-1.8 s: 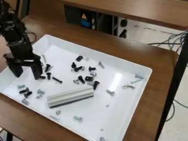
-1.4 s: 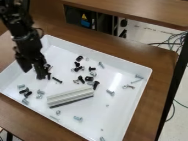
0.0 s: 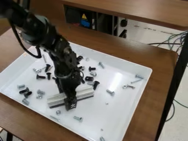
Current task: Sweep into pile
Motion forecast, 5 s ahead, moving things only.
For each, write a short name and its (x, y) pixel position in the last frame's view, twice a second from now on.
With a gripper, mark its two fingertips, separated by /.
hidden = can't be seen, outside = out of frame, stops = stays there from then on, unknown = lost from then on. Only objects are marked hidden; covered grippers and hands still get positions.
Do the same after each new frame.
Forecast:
aluminum extrusion bar: (70, 97) (70, 97) (69, 97) (94, 102) (112, 105) (125, 95) (122, 88) (111, 84) (81, 77) (54, 72) (58, 75)
long thin black screw: (57, 80) (57, 80) (57, 80) (57, 80) (57, 80) (57, 80) (57, 80) (55, 80) (44, 81) (32, 82) (23, 84)
black bolt: (41, 77) (41, 77) (41, 77) (41, 77) (41, 77) (41, 77) (41, 77) (40, 76) (37, 75) (32, 74) (24, 76)
black bolt: (49, 76) (49, 76) (49, 76) (49, 76) (49, 76) (49, 76) (49, 76) (48, 76) (43, 77) (36, 78) (27, 79)
short black bolt: (77, 64) hidden hidden (77, 64) (76, 65) (76, 65) (76, 64) (76, 63) (71, 57) (67, 51) (63, 49)
short black bolt: (92, 69) (92, 69) (92, 69) hidden (92, 69) (92, 69) (92, 69) (92, 69) hidden hidden (68, 52)
black bolt: (81, 79) (81, 79) (81, 79) (81, 79) (81, 79) (81, 79) (81, 79) (78, 79) (59, 77) (40, 76) (31, 77)
black bolt: (96, 85) (96, 85) (96, 85) hidden (96, 85) (96, 85) (96, 85) (91, 85) (65, 82) (41, 80) (32, 82)
silver bolt: (21, 87) (21, 87) (21, 87) (21, 87) (21, 87) (21, 87) (21, 87) (21, 87) (21, 87) (19, 87) (14, 88)
silver bolt: (101, 65) (101, 65) (101, 65) hidden (101, 65) (101, 65) (101, 65) (100, 65) (97, 64) (94, 63) (94, 63)
silver bolt: (110, 93) (110, 93) (110, 93) hidden hidden (110, 93) (108, 92) (106, 91) hidden hidden hidden
black robot gripper: (62, 95)/(69, 110) (62, 95)/(68, 109) (62, 95)/(66, 108) (86, 101)/(92, 113) (104, 104)/(111, 115) (117, 95)/(125, 104) (115, 89)/(124, 95) (104, 84)/(114, 89) (73, 79)/(84, 83) (46, 75)/(57, 78) (50, 77)/(61, 81)

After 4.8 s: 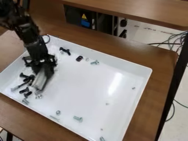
aluminum extrusion bar: (46, 74) (76, 78) (118, 97) (123, 91) (111, 81) (89, 70) (62, 62) (47, 65) (67, 74) (98, 98) (111, 116)
black oblong T-nut: (79, 59) hidden (79, 59) (79, 59) (79, 59) (79, 59) hidden hidden hidden (44, 53) (44, 53)
black rectangular T-nut: hidden (43, 71) (43, 71) (43, 71) (43, 71) (43, 71) (43, 71) hidden (38, 73) stops
black bolt: hidden (38, 66) (38, 66) (38, 66) (38, 66) (38, 66) (38, 66) (32, 67) stops
black bolt: hidden (46, 65) (46, 65) (46, 65) (46, 65) (46, 65) (46, 65) hidden (38, 65) stops
short black bolt: (68, 52) hidden (68, 52) (68, 52) (68, 52) (68, 52) hidden hidden hidden (42, 59) (42, 59)
silver bolt: (94, 63) (94, 63) (94, 63) (94, 63) (94, 63) hidden hidden hidden hidden (47, 56) (47, 56)
thin silver screw: hidden (44, 58) (44, 58) (44, 58) (44, 58) (44, 58) (44, 58) hidden (36, 59) stops
black robot gripper: (38, 75)/(49, 78) (68, 79)/(78, 85) (110, 98)/(120, 105) (115, 93)/(126, 99) (104, 83)/(114, 88) (82, 73)/(93, 76) (54, 64)/(65, 67) (39, 67)/(51, 69) (58, 75)/(71, 79) (89, 100)/(101, 105) (102, 118)/(115, 124)

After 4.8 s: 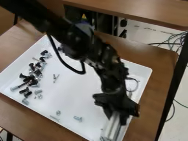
aluminum extrusion bar: (118, 118) (100, 114) (79, 106) (55, 94) (31, 82) (29, 79) (41, 81) (75, 91) (109, 102) (109, 104) (110, 104)
long thin black screw: (23, 84) (23, 84) (22, 84) (20, 81) (17, 79) (16, 78) stops
black bolt: (24, 76) (24, 76) (24, 76) hidden hidden hidden hidden hidden (23, 70) stops
black bolt: (27, 79) (27, 79) (27, 79) hidden hidden hidden hidden hidden (23, 72) stops
black bolt: (31, 77) (31, 77) (31, 77) hidden hidden hidden hidden hidden (26, 73) stops
black bolt: (33, 82) (33, 82) (33, 82) hidden hidden hidden hidden hidden (20, 78) stops
black countersunk screw: (24, 91) (24, 91) (23, 90) (20, 87) (16, 85) (14, 83) stops
black countersunk screw: (28, 94) (28, 94) (26, 94) (20, 91) (14, 89) hidden hidden hidden (11, 88) stops
silver bolt: (14, 88) (14, 88) (14, 88) (12, 87) (11, 87) (10, 83) (9, 81) stops
silver bolt: (25, 102) (25, 102) (23, 100) (16, 96) (9, 92) (6, 91) (4, 90) stops
silver bolt: (38, 92) (38, 92) (38, 92) hidden hidden hidden hidden hidden (18, 87) stops
silver hex bolt: (78, 119) (77, 117) (76, 116) hidden hidden hidden hidden hidden (16, 91) stops
silver bolt: (36, 86) (36, 86) (36, 86) hidden hidden hidden hidden hidden (20, 83) stops
silver hex nut: (58, 113) (58, 113) (58, 113) hidden hidden hidden hidden hidden (14, 94) stops
black robot gripper: (109, 119)/(123, 125) (91, 116)/(104, 122) (71, 109)/(83, 115) (48, 97)/(59, 103) (24, 84)/(34, 90) (21, 80)/(31, 87) (33, 81)/(43, 88) (66, 91)/(76, 99) (100, 100)/(110, 110) (100, 104)/(112, 113) (99, 101)/(116, 113)

